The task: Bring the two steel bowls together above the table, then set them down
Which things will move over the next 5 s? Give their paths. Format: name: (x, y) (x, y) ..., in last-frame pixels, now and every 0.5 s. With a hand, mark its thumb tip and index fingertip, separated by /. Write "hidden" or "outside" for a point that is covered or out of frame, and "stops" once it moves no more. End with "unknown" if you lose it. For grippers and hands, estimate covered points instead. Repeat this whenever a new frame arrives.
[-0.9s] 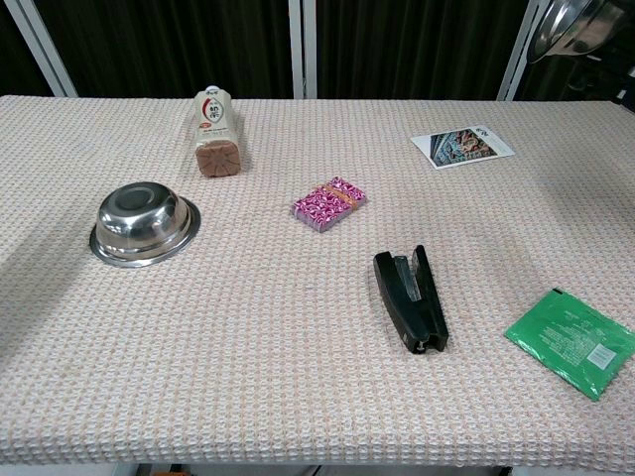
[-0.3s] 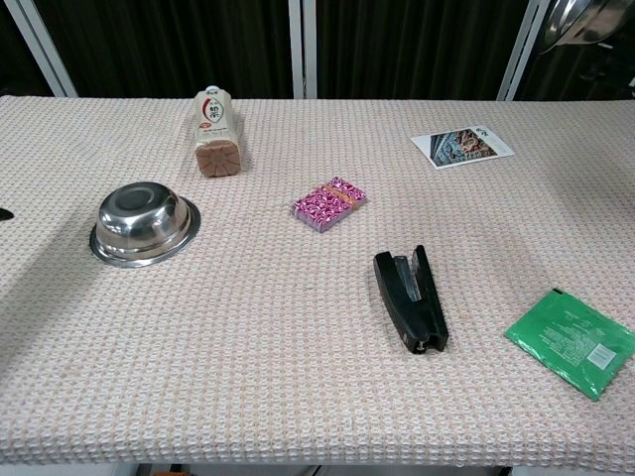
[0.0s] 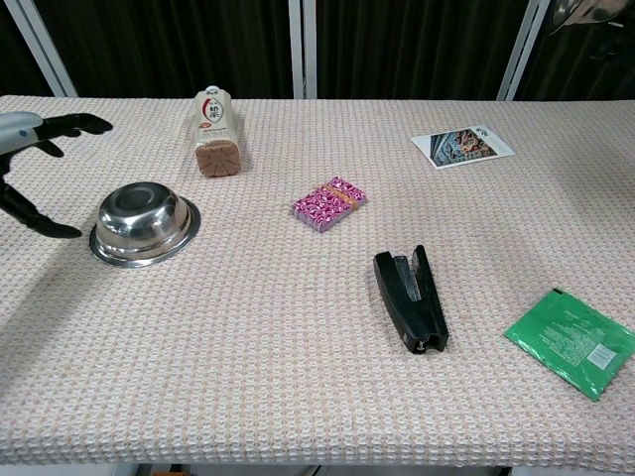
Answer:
steel bowl: (145, 224) (145, 224) (150, 223) (148, 223) (125, 65) (187, 13) (238, 4) (255, 5) (243, 2) (239, 1) (219, 0)
steel bowl: (587, 1) (589, 5) (588, 8) (589, 8) (527, 42) (413, 31) (332, 17) (298, 10) (312, 6) (319, 2) (331, 3)
left robot hand: (80, 234)/(112, 127) (117, 247)/(155, 159) (142, 249)/(178, 179) (141, 245)/(175, 184) (131, 77)/(132, 31) (189, 15)/(177, 0) (234, 0)/(221, 0) (249, 0)/(238, 0) (237, 0)/(226, 0) (233, 0)/(221, 0) (211, 0)/(198, 0)
right robot hand: (610, 0)/(595, 0) (610, 0)/(595, 0) (608, 0)/(594, 0) (609, 0)/(595, 0) (527, 46)/(552, 21) (412, 21)/(438, 8) (336, 2)/(356, 0) (308, 0)/(325, 0) (323, 0)/(340, 0) (329, 0)/(347, 0) (341, 0)/(358, 0)

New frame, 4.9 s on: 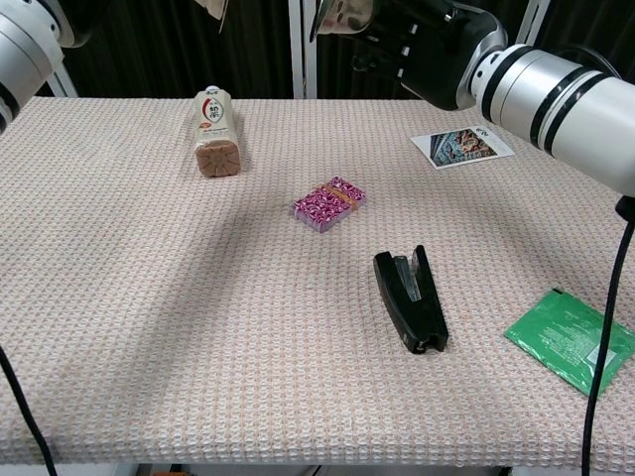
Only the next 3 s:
steel bowl: (211, 0) (248, 1) (252, 0) (114, 61) (43, 136) (71, 208) (88, 227)
steel bowl: (342, 3) (287, 3) (284, 0) (402, 46) (521, 123) (575, 211) (547, 235)
left robot hand: (203, 0)/(190, 0) (242, 0)/(230, 0) (248, 0)/(236, 0) (99, 84)/(100, 32) (27, 168)/(42, 91) (47, 208)/(53, 128) (41, 193)/(13, 95)
right robot hand: (351, 0)/(369, 0) (298, 0)/(316, 0) (294, 0)/(312, 0) (411, 73)/(422, 12) (536, 163)/(526, 71) (623, 228)/(590, 136) (629, 221)/(601, 116)

